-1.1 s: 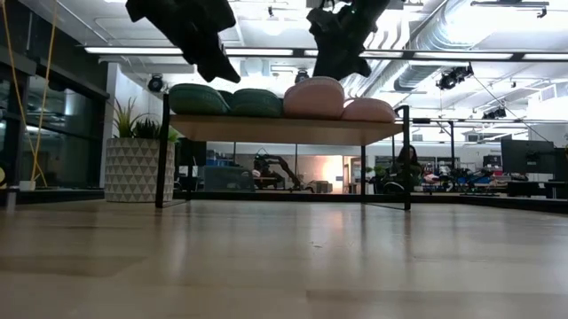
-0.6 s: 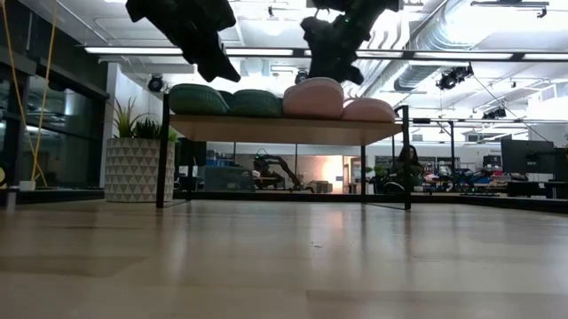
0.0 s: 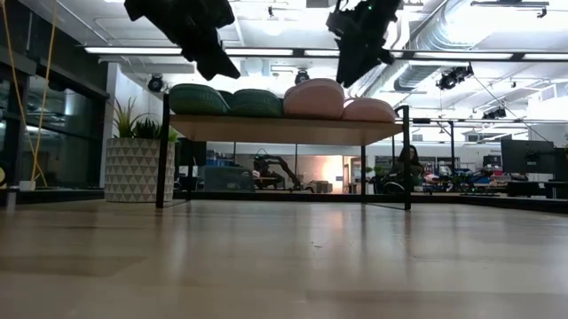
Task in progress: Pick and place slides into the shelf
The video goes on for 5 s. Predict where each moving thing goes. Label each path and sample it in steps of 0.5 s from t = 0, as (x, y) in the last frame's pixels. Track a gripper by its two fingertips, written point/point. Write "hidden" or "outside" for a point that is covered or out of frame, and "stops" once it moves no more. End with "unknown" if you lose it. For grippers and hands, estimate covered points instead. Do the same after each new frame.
robot's left gripper: (240, 77)/(240, 77) (240, 74)/(240, 74) outside outside outside outside outside (133, 41)/(133, 41) (134, 51)/(134, 51) (132, 71)/(132, 71) (131, 72)/(131, 72)
robot's right gripper: (338, 85)/(344, 88) (337, 91)/(343, 93) (346, 1)/(348, 12) outside outside outside outside outside (444, 2)/(444, 2) (427, 73)/(427, 73) (438, 95)/(438, 95)

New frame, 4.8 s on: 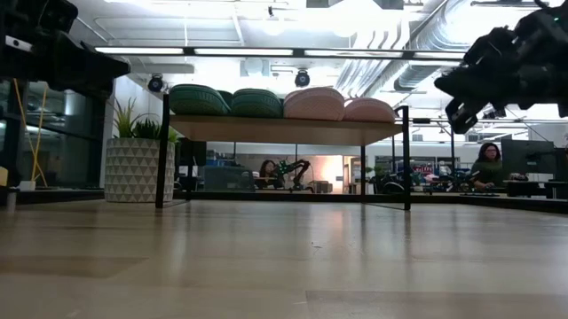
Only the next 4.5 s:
robot's right gripper: (437, 85)/(437, 85) (429, 99)/(429, 99) (427, 113)/(427, 113) (434, 105)/(434, 105) (471, 52)/(471, 52) (481, 46)/(481, 46) stops

